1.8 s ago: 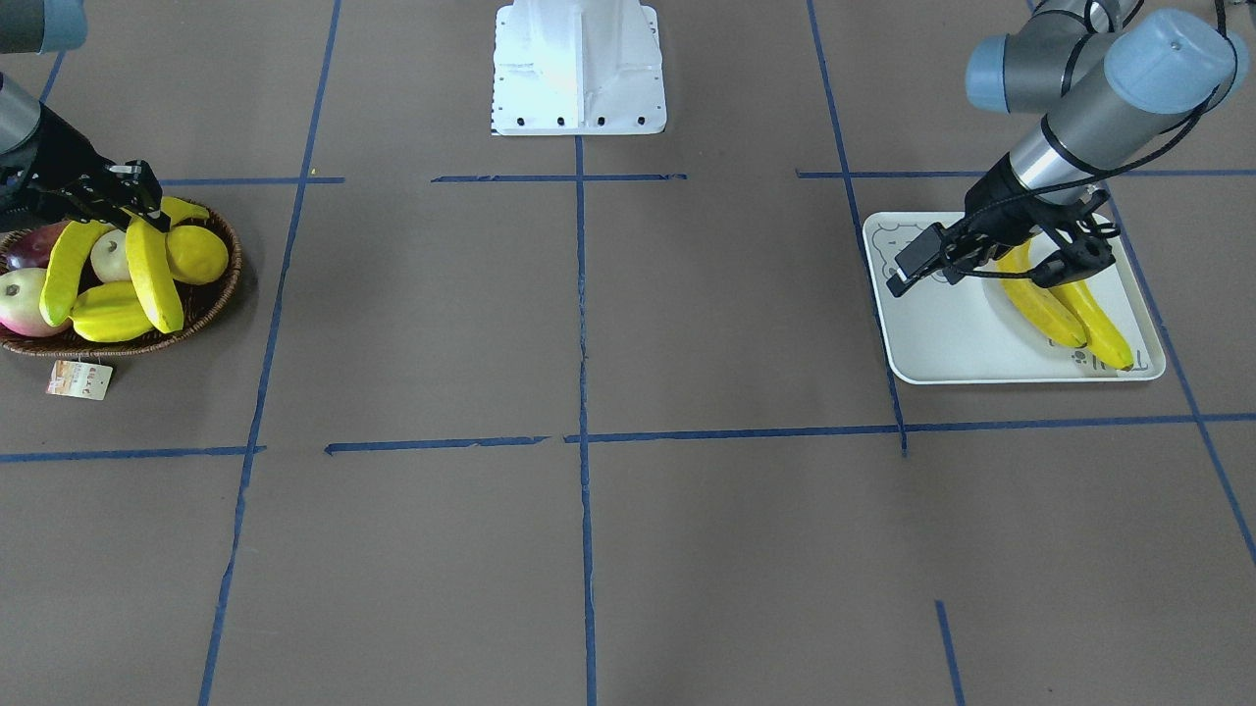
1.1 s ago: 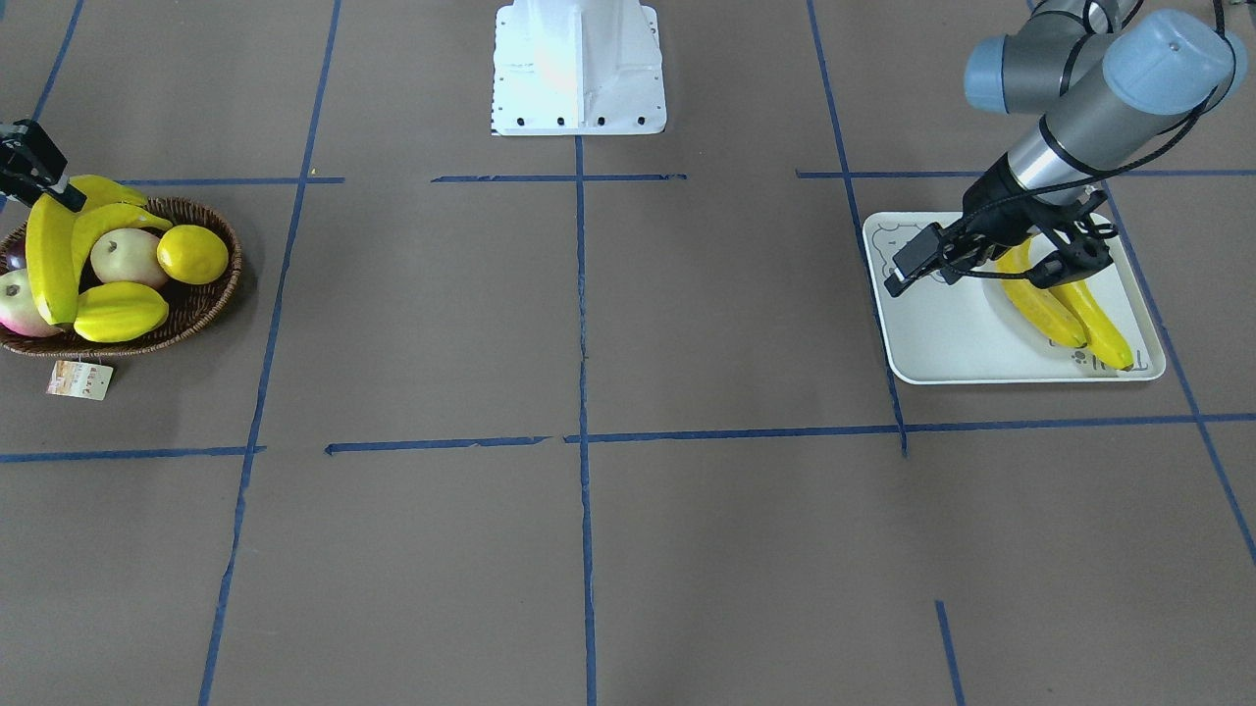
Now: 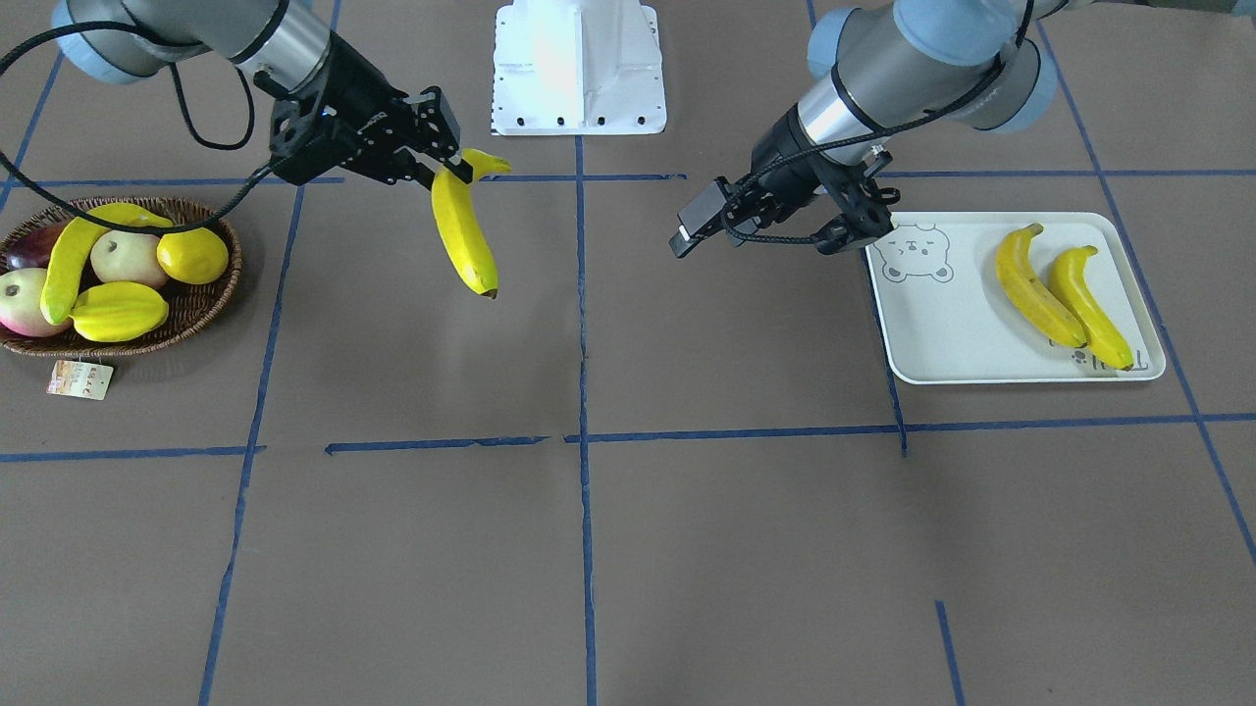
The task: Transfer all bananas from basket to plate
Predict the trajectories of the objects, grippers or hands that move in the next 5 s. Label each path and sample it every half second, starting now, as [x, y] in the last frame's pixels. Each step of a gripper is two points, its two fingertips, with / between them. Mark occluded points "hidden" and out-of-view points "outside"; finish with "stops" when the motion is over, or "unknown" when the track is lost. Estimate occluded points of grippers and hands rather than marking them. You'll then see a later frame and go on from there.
yellow banana: [463, 224] [506, 210] [549, 197] [592, 183] [586, 181] [585, 180] [634, 202] [754, 253] [889, 267] [980, 281] [988, 294]
robot's left gripper: [731, 242]/[679, 252] [649, 216]/[592, 217] [614, 211]/[557, 209] [602, 211]/[553, 210] [590, 210]/[558, 207] [583, 209]/[561, 207] [606, 226]/[585, 226] [765, 288]/[746, 291] [937, 309]/[918, 314] [994, 304]/[975, 311] [1021, 296]/[976, 308]
robot's right gripper: [462, 184]/[438, 196] [574, 152]/[549, 165] [598, 140]/[573, 152] [599, 137]/[574, 150] [598, 138]/[573, 151] [608, 117]/[550, 147] [600, 103]/[535, 139] [554, 120]/[490, 151] [506, 147]/[441, 172] [437, 178]/[371, 195] [323, 214]/[252, 228]

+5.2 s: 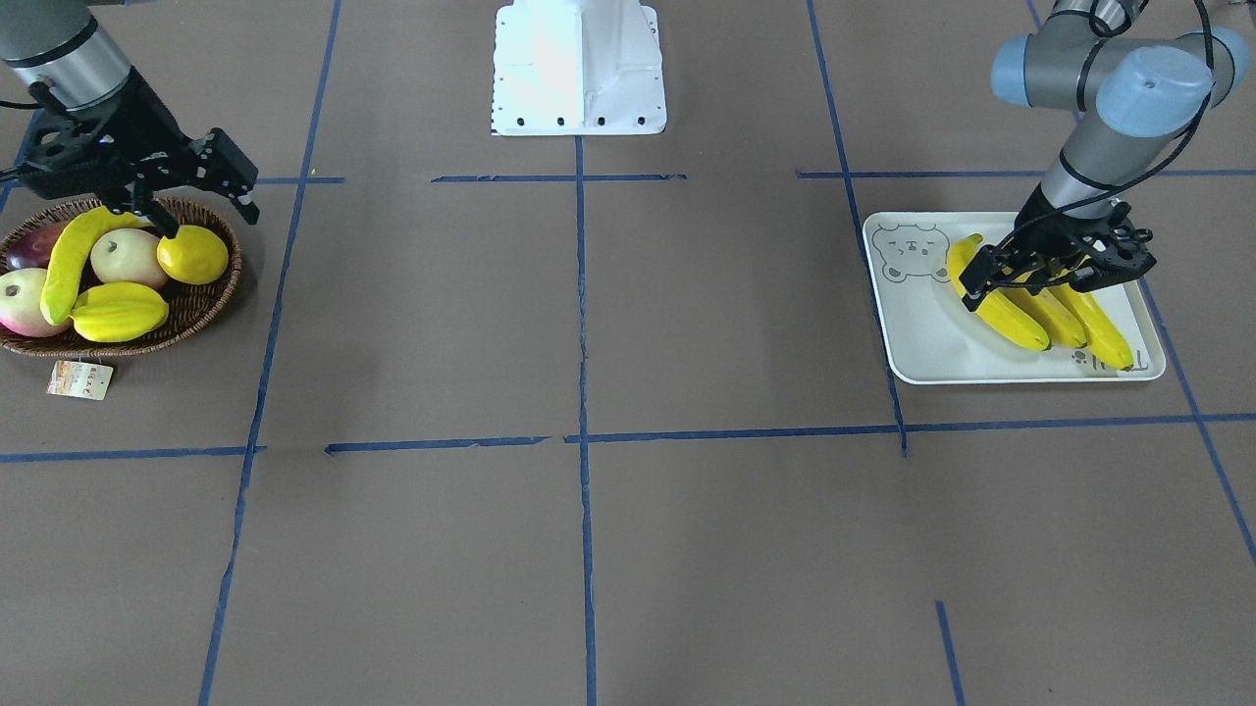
greenish-yellow banana: [81, 249] [81, 249] [81, 249] [81, 249] [81, 249] [81, 249] [73, 244] [63, 237] [52, 230] [128, 235] [214, 242]
robot's left gripper: [1026, 292]/[968, 306] [1010, 286]/[953, 298] [1000, 286]/[944, 299] [997, 288]/[941, 301] [997, 287]/[941, 301] [996, 286]/[940, 299] [996, 285]/[940, 298] [997, 284]/[941, 298] [997, 285]/[942, 298] [995, 285]/[940, 298] [950, 294]/[894, 304]
robot's right gripper: [266, 221]/[192, 235] [133, 221]/[55, 231] [79, 231]/[21, 238] [88, 230]/[41, 234] [111, 220]/[62, 222] [120, 211]/[70, 213] [127, 215]/[77, 216] [121, 218]/[97, 219] [101, 208]/[81, 209] [89, 167]/[72, 173] [186, 174]/[166, 186]

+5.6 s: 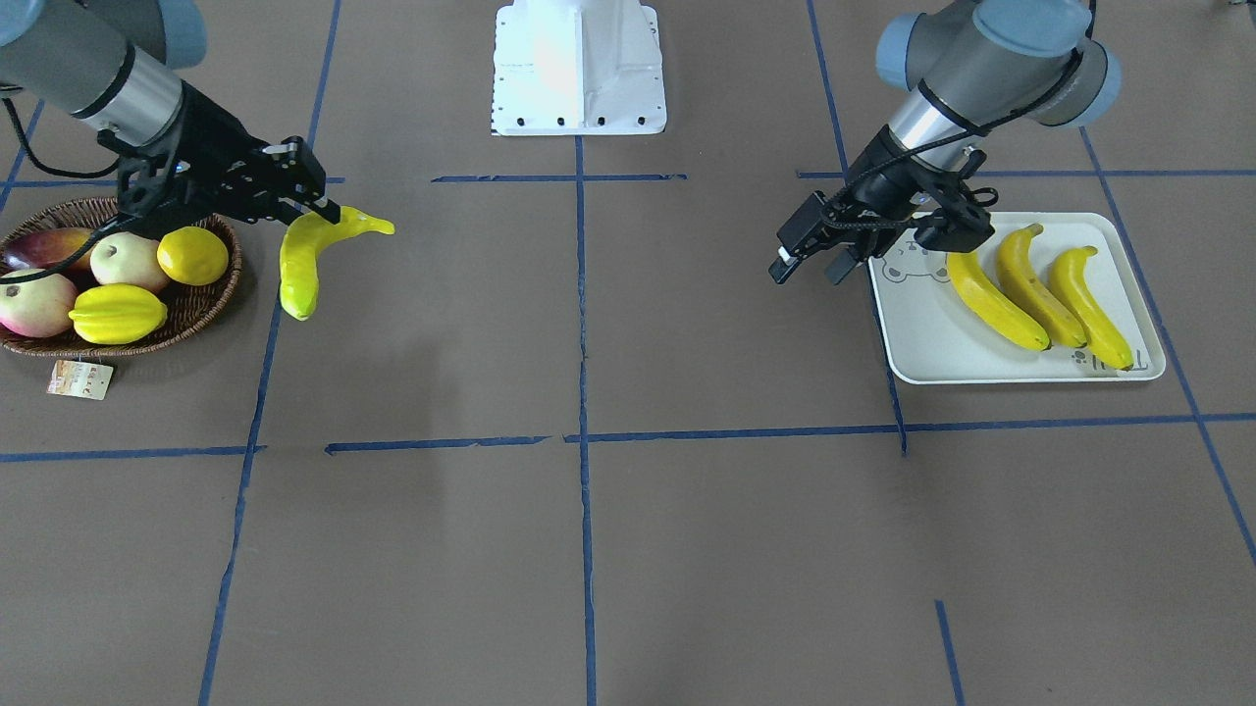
greenish-yellow banana: [314, 249] [419, 213] [523, 177] [555, 164] [564, 157] [574, 151] [578, 148] [593, 159] [638, 197] [753, 229] [910, 256]
robot's left gripper: [826, 280]/[775, 279] [773, 256]/[723, 244] [724, 226]/[674, 200] [658, 186]/[608, 153] [610, 172]/[558, 138] [590, 174]/[541, 144] [571, 164]/[547, 149] [573, 163]/[552, 148] [607, 202]/[585, 193] [780, 266]/[757, 264] [919, 277]/[899, 282]
robot's right gripper: [337, 220]/[312, 230] [482, 184]/[452, 193] [554, 143]/[524, 153] [578, 124]/[548, 135] [584, 118]/[555, 129] [592, 108]/[562, 120] [594, 107]/[564, 119] [608, 85]/[544, 110] [597, 63]/[526, 96] [538, 84]/[463, 116] [455, 146]/[377, 169]

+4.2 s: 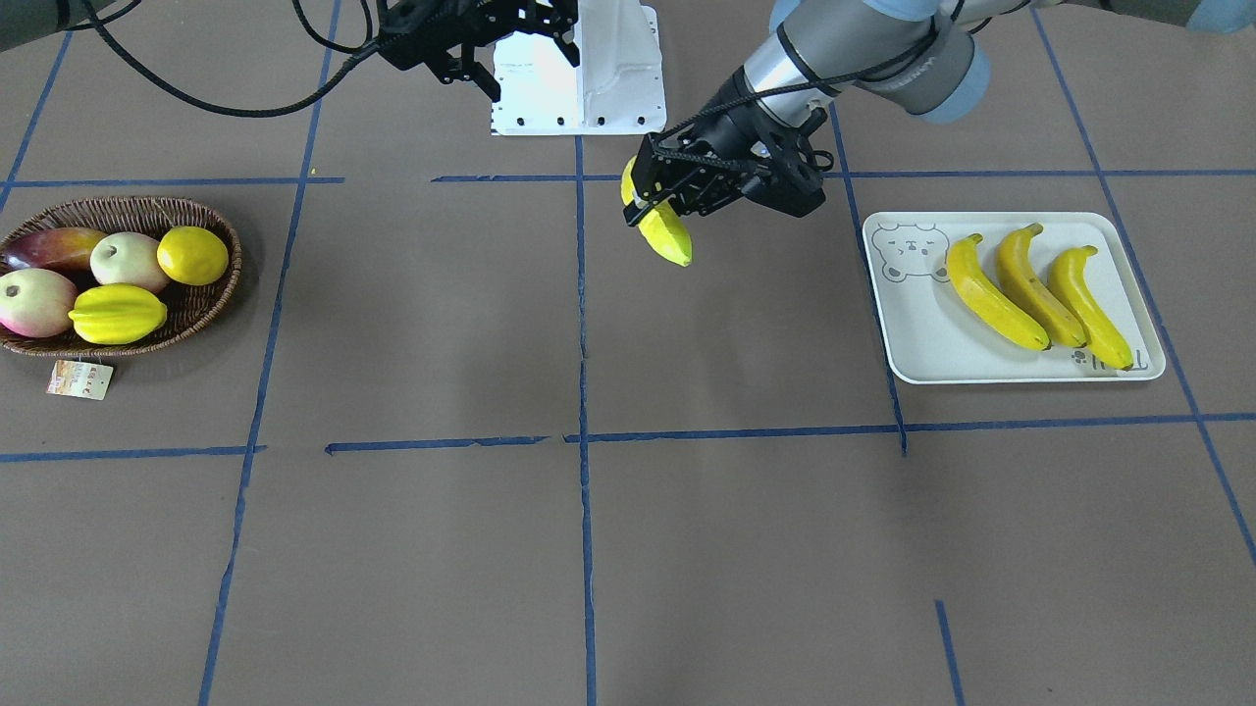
greenish-yellow banana: [656, 212] [812, 239] [920, 261] [927, 273] [933, 285] [938, 294] stops
robot's left gripper: [654, 228]/[631, 222] [853, 276]/[832, 277] [934, 282]/[914, 288] [943, 292]/[915, 302] [988, 297]/[934, 310] [1130, 314]/[1062, 312] outside/[1244, 273] outside outside stops
robot's right gripper: [580, 63]/[507, 96] [506, 108]/[430, 137] [427, 164]/[349, 185] [379, 188]/[299, 206] [256, 244]/[166, 260] [2, 312]/outside outside outside outside outside outside

